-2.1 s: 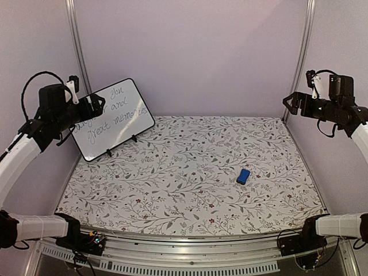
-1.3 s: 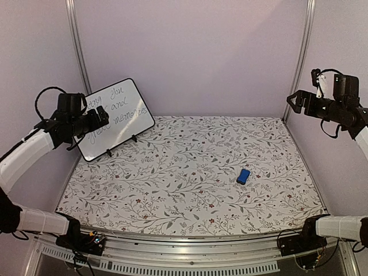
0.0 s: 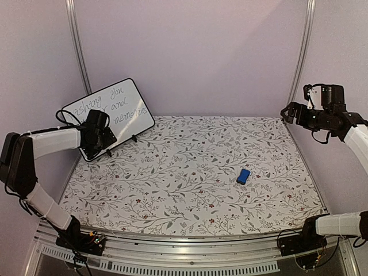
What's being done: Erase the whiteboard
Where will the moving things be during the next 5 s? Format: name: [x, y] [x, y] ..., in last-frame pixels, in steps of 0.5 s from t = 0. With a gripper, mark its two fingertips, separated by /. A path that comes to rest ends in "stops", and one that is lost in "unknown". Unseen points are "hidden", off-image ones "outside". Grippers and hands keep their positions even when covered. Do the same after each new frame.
whiteboard with handwriting: [109, 118] [109, 118] [109, 118] [109, 118] [109, 118] [109, 118] [109, 118] [109, 118] [109, 118] [112, 119] [122, 120]
robot's left gripper: [93, 151]/[110, 139] [92, 151]/[109, 139] [94, 152]/[110, 141] [100, 153]/[113, 145] [102, 156]/[114, 149] [103, 156]/[114, 149] [106, 156]/[112, 153] [107, 154]/[110, 153] [108, 154]/[109, 153] [111, 156]/[113, 155] [121, 158]/[123, 157]

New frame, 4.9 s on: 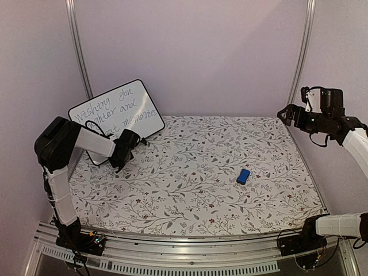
whiteboard with handwriting: [117, 120] [135, 121] [154, 124] [166, 126] [176, 129] stops
robot's left gripper: [118, 158]/[120, 157] [132, 161]/[133, 160] [147, 165]/[149, 164] [160, 169]/[162, 169] [162, 170]/[164, 169] [162, 174]/[170, 174] [155, 177]/[174, 177] [163, 168]/[186, 170] [178, 162]/[200, 167] [176, 157]/[197, 162] [168, 154]/[189, 157]
robot's right gripper: [279, 114]/[295, 121] [278, 115]/[294, 121] [277, 116]/[293, 123] [276, 120]/[292, 127] [275, 122]/[291, 128] [274, 125]/[291, 131] [274, 124]/[291, 131] [276, 119]/[292, 126] [273, 125]/[289, 132] [261, 133]/[279, 139] [255, 141]/[275, 146]

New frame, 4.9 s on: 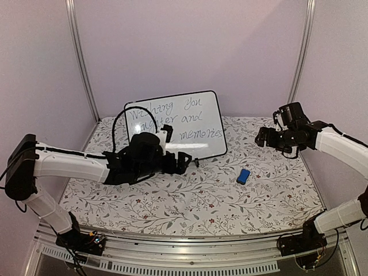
robot's left gripper: [169, 154]/[190, 157] [166, 156]/[187, 160] [162, 156]/[182, 159] [159, 156]/[179, 159] [158, 157]/[179, 159] [158, 155]/[178, 158] [156, 151]/[178, 152] [154, 149]/[175, 150] [152, 151]/[174, 153] stops
robot's right gripper: [256, 140]/[275, 145] [243, 150]/[264, 154] [234, 161]/[254, 167] [230, 167]/[250, 173] [225, 167]/[244, 173] [223, 152]/[243, 156] [228, 157]/[249, 161] [231, 169]/[248, 169] [230, 172]/[246, 169] [233, 175]/[248, 172] [235, 175]/[245, 172]

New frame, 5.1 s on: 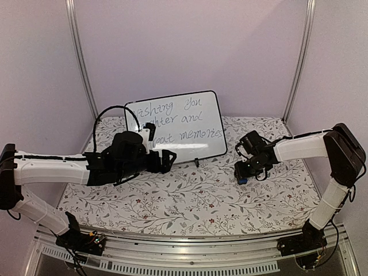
blue eraser: [241, 177] [241, 177] [241, 177] [240, 172] [244, 140] [247, 127] [247, 123] stops
robot's left gripper: [154, 153]/[175, 155] [154, 153]/[175, 155] [154, 153]/[175, 155] [153, 153]/[174, 155] [139, 132]/[160, 129] [117, 119]/[137, 113] [135, 158]/[157, 154] [149, 171]/[167, 168] [164, 169]/[180, 167] [182, 165]/[198, 164] [191, 165]/[205, 165]
robot's right gripper: [236, 174]/[245, 172] [236, 176]/[244, 174] [237, 176]/[242, 175] [239, 173]/[244, 172] [244, 135]/[249, 135] [244, 123]/[249, 122] [244, 120]/[248, 119] [244, 121]/[248, 120] [243, 122]/[247, 121] [245, 121]/[249, 120] [246, 121]/[250, 120]

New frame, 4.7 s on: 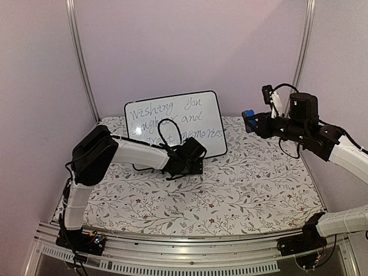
whiteboard with handwriting: [176, 129] [176, 129] [176, 129] [179, 128] [193, 130] [204, 132] stops
blue eraser: [249, 121] [249, 124] [248, 127] [248, 128] [248, 128] [249, 129] [249, 129] [249, 127] stops
robot's left gripper: [184, 167]/[199, 166] [192, 164]/[206, 164] [194, 163]/[202, 164] [196, 164]/[199, 164] [206, 168]/[209, 169] [216, 172]/[220, 172] [216, 175]/[220, 176] [216, 175]/[228, 178] [203, 177]/[222, 183] [176, 171]/[198, 176] [165, 167]/[187, 171]
robot's right gripper: [246, 120]/[250, 119] [246, 122]/[250, 121] [245, 125]/[250, 125] [245, 126]/[250, 125] [246, 127]/[250, 126] [246, 127]/[251, 127] [246, 127]/[251, 126] [246, 127]/[251, 126] [248, 123]/[253, 122] [249, 122]/[254, 121] [243, 126]/[247, 125]

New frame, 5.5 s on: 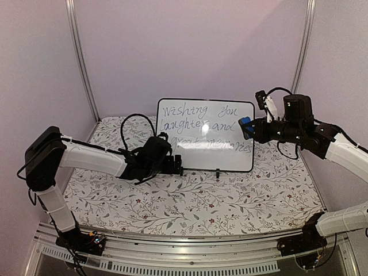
blue eraser: [246, 128] [248, 129] [251, 133] [253, 132] [254, 131] [254, 131] [255, 130] [257, 128] [259, 129] [260, 132] [259, 136]
robot's left gripper: [158, 160]/[180, 161] [161, 165]/[179, 167] [178, 166]/[190, 168] [181, 165]/[191, 166] [178, 175]/[187, 176] [181, 174]/[186, 175] [182, 175]/[184, 175] [182, 178]/[184, 178] [185, 180]/[187, 179] stops
robot's right gripper: [243, 127]/[248, 126] [245, 128]/[250, 127] [249, 131]/[253, 130] [251, 129]/[256, 128] [251, 129]/[256, 128] [251, 129]/[256, 128] [251, 129]/[256, 128] [254, 126]/[259, 125] [258, 126]/[263, 126] [257, 128]/[262, 128] [255, 133]/[260, 133]

